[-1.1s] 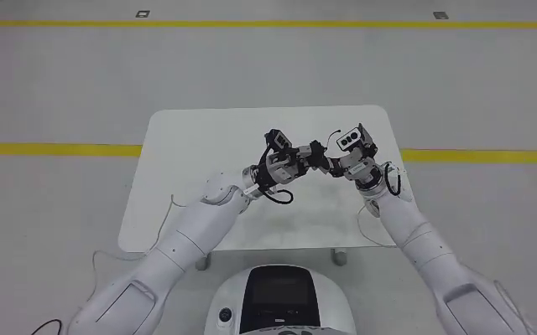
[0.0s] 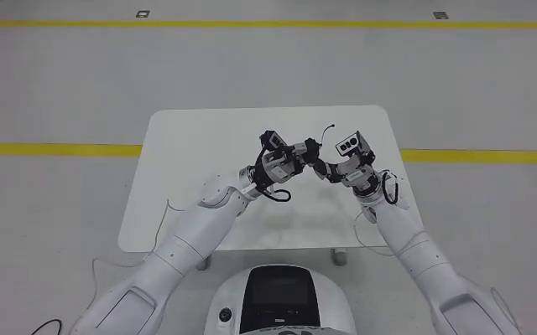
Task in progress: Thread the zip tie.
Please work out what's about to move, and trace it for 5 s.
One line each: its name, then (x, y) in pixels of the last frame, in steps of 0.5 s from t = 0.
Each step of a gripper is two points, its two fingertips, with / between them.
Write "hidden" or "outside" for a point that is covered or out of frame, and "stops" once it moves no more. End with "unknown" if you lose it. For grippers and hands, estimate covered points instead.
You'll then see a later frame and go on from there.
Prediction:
robot's right gripper: (362, 132)/(309, 165) (347, 136)/(315, 155) (338, 138)/(314, 153) (331, 139)/(315, 149) (330, 138)/(315, 147) (323, 144)/(322, 145) (324, 145)/(323, 145) (325, 145)/(324, 145) (328, 144)/(327, 145) stops

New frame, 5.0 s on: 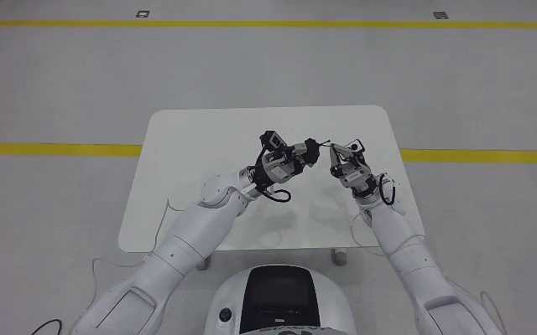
robot's right gripper: (332, 144)/(331, 144) (332, 144)/(332, 144) (334, 144)/(333, 144) (334, 143)/(333, 144) (333, 142)/(333, 143) (333, 142)/(332, 142) (334, 142)/(334, 142) (337, 141)/(333, 144) (379, 129)/(328, 154) (391, 126)/(340, 149) (398, 124)/(345, 145)

